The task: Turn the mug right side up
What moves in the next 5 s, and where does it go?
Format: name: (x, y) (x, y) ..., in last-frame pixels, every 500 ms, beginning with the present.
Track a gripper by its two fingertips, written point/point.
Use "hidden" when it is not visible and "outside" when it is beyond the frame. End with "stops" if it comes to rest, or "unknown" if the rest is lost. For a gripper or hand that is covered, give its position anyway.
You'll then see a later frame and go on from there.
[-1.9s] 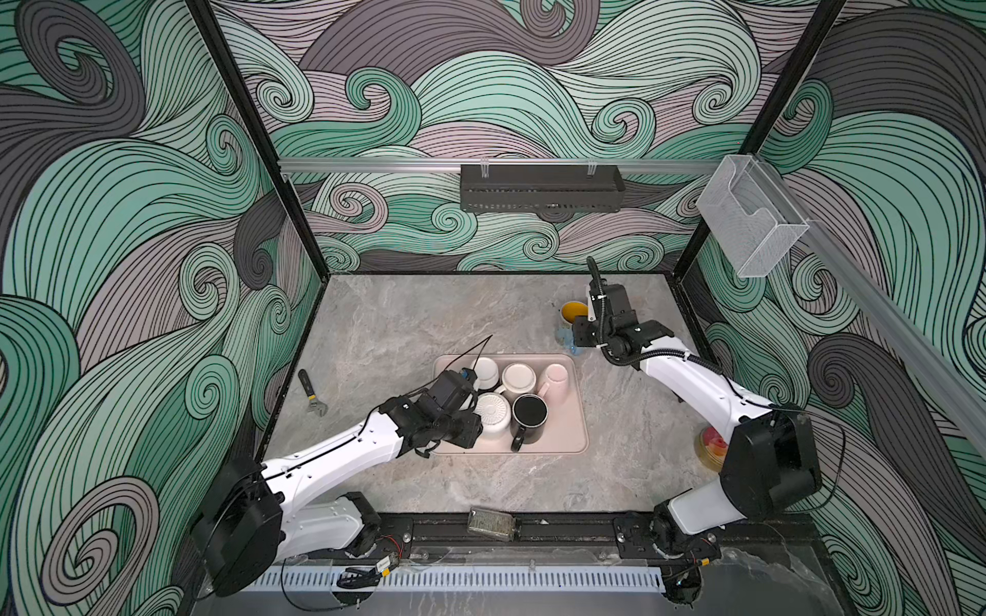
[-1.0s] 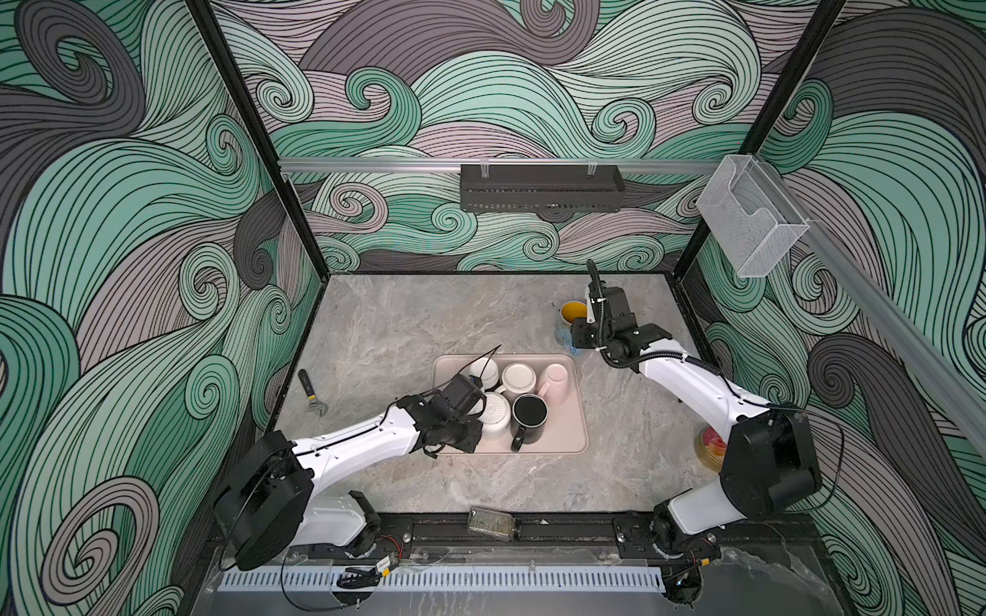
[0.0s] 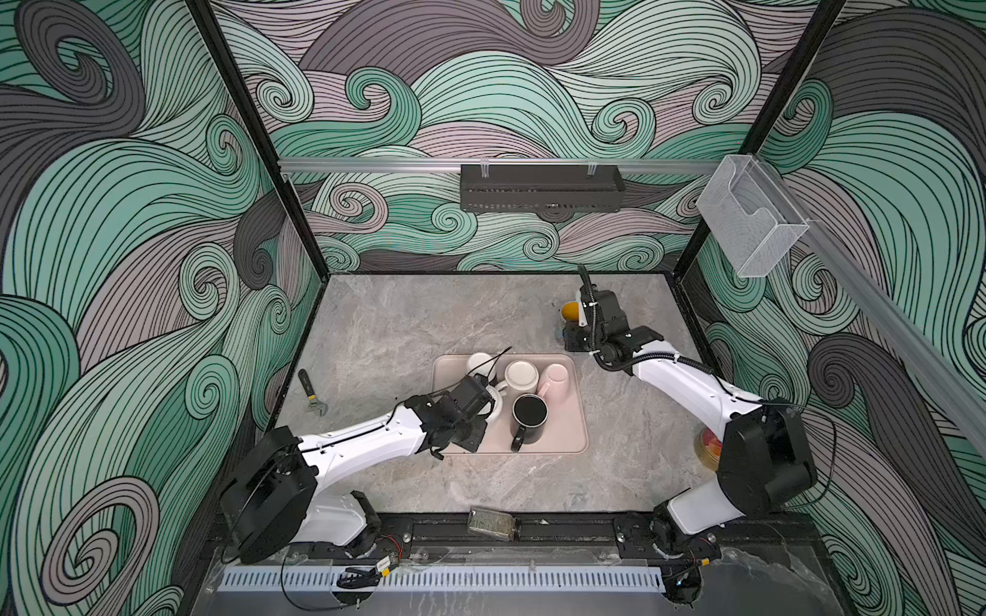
large white mug: (485, 407) (485, 408) (488, 365) (501, 342) (491, 318) (478, 282) (485, 274) (493, 267) (507, 269) stops
robot's left gripper: (470, 428)/(475, 430) (465, 431)/(471, 434) (472, 386)/(478, 389) (484, 362)/(490, 366) (467, 360)/(473, 362) (476, 306)/(479, 305) (489, 292)/(490, 290) (493, 290)/(494, 288) (506, 294)/(507, 292) (509, 290)/(510, 288) (508, 295)/(513, 286)
robot's right gripper: (563, 333)/(577, 333) (565, 332)/(578, 332) (567, 327)/(581, 327) (564, 324)/(578, 325) (551, 328)/(564, 329) (542, 318)/(550, 322) (531, 297)/(534, 303) (519, 291)/(520, 297) (513, 289)/(513, 294) stops

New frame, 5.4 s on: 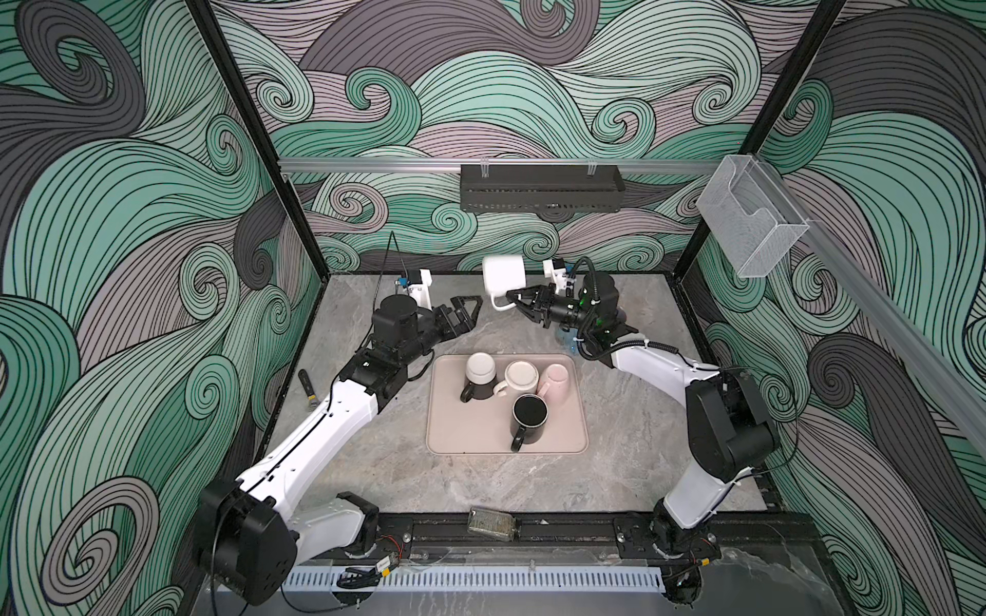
large white mug: (504, 279) (515, 293) (525, 299) (532, 315) (535, 320) stops
robot's left gripper: (453, 311)/(481, 300) (440, 339)/(474, 335) (439, 345)/(472, 341) (442, 347)/(474, 344) (442, 350)/(474, 348) (442, 354)/(475, 352) (443, 357)/(475, 355) (444, 358)/(476, 355) (444, 358)/(476, 356) (441, 371)/(470, 370) (444, 380)/(471, 382)
robot's right gripper: (507, 294)/(508, 297) (518, 311)/(522, 312) (532, 317)/(537, 317) (536, 327)/(541, 327) (538, 329)/(542, 329) (540, 337)/(545, 336) (542, 339)/(546, 338) (541, 338)/(546, 338) (540, 333)/(547, 333) (540, 321)/(551, 321) (529, 325)/(540, 323)

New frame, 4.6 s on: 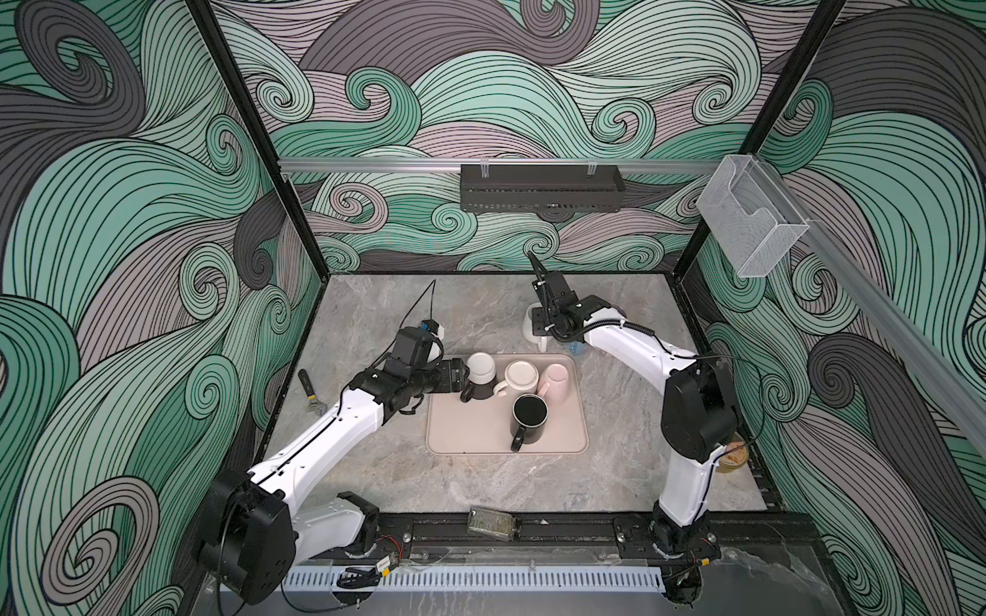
black mug with white base: (479, 374) (479, 374) (479, 374) (479, 374) (480, 374) (481, 374) (481, 373) (481, 370) (477, 368) (475, 365) (475, 349)
robot's left gripper: (440, 373)/(469, 372) (446, 382)/(472, 385) (451, 385)/(476, 389) (455, 391)/(476, 394) (458, 384)/(476, 388) (462, 383)/(478, 387) (463, 386)/(477, 389) (466, 383)/(474, 386) (466, 383)/(471, 384) (463, 382)/(468, 384) (461, 367)/(467, 368)
robot's right gripper: (540, 322)/(551, 322) (528, 326)/(540, 324) (526, 330)/(537, 328) (526, 331)/(537, 330) (526, 333)/(537, 331) (527, 335)/(538, 334) (527, 337)/(538, 336) (528, 338)/(539, 337) (529, 335)/(539, 334) stops

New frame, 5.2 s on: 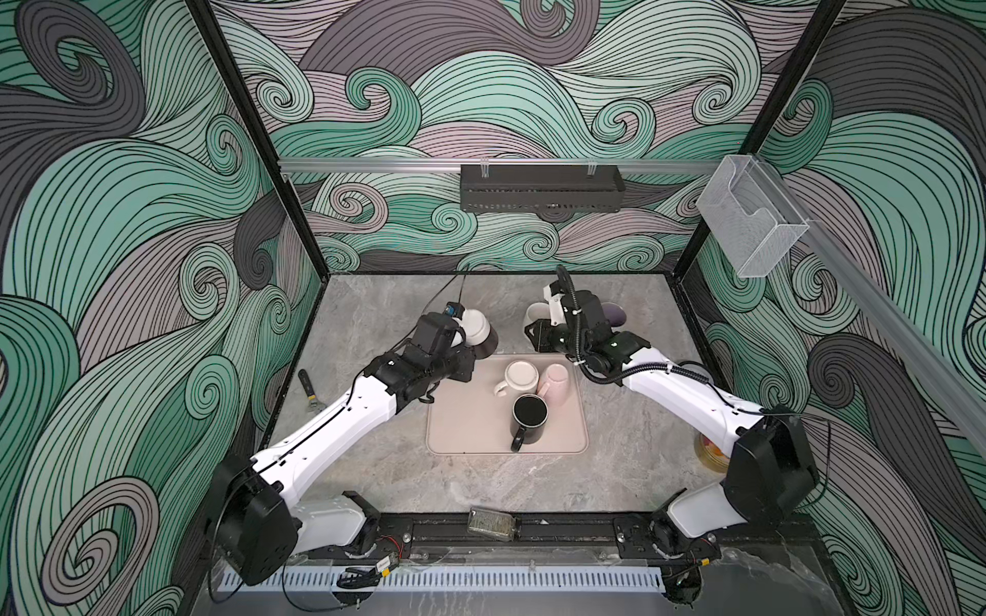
black mug with white base: (478, 334) (479, 298) (478, 286) (483, 282) (487, 279) (488, 275) (488, 273) (492, 278) (494, 292) (495, 305) (503, 302)
robot's left gripper: (466, 352)/(471, 354) (475, 320)/(479, 319) (477, 309)/(479, 307) (481, 304)/(483, 302) (488, 301)/(489, 299) (494, 300)/(495, 298) (493, 296)/(494, 294) (455, 319)/(482, 307) (440, 345)/(475, 340) (440, 352)/(473, 348) (442, 353)/(475, 348)
robot's right gripper: (526, 330)/(533, 330) (525, 324)/(530, 326) (517, 307)/(520, 311) (505, 311)/(506, 316) (498, 303)/(497, 308) (497, 297)/(495, 301) (496, 291)/(495, 294) (502, 289)/(502, 292) (500, 307)/(501, 310) (502, 323)/(505, 324) (509, 314)/(514, 314)

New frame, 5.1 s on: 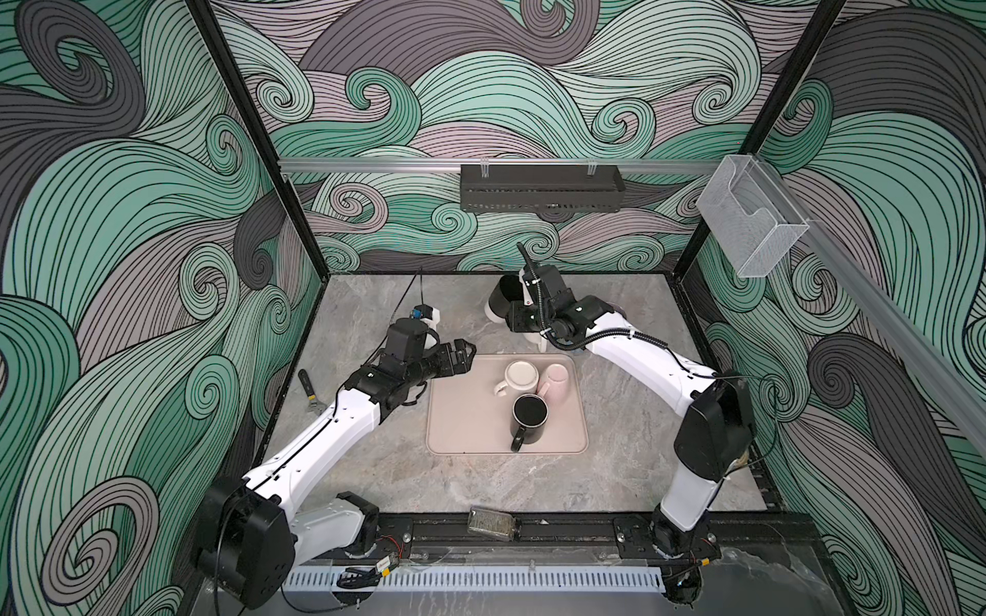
black mug with white base: (505, 300) (508, 311) (510, 316) stops
robot's left gripper: (443, 354)/(475, 349) (443, 355)/(475, 350) (443, 356)/(475, 351) (443, 359)/(475, 354) (444, 359)/(476, 354) (444, 359)/(476, 354) (443, 361)/(475, 355) (443, 362)/(475, 357) (445, 367)/(475, 363) (456, 378)/(481, 377) (460, 379)/(485, 382)
robot's right gripper: (510, 316)/(515, 316) (512, 328)/(517, 327) (511, 332)/(516, 332) (512, 336)/(517, 335) (513, 335)/(518, 334) (513, 336)/(517, 336) (511, 335)/(520, 334) (508, 323)/(519, 323) (517, 318)/(529, 317) (515, 328)/(527, 327) (514, 334)/(526, 332)

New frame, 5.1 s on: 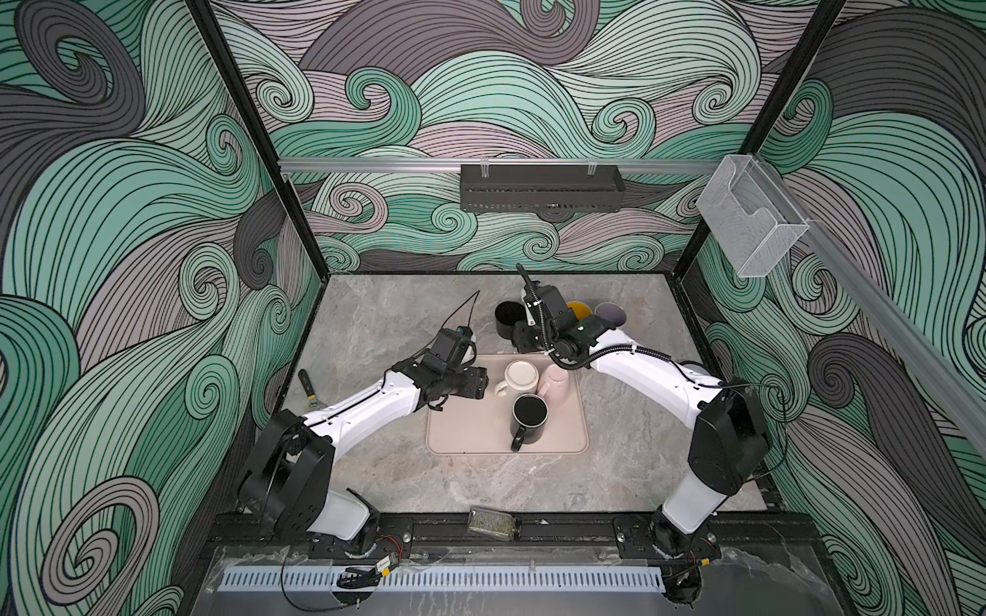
rounded cream mug: (519, 379) (519, 379) (519, 379) (519, 379) (520, 378) (521, 377) (521, 375) (515, 367) stops
robot's left gripper: (461, 378)/(487, 382) (459, 375)/(488, 383) (469, 379)/(494, 390) (486, 385)/(503, 394) (493, 386)/(507, 394) (496, 385)/(508, 393) (501, 386)/(509, 393) (495, 384)/(506, 392) stops

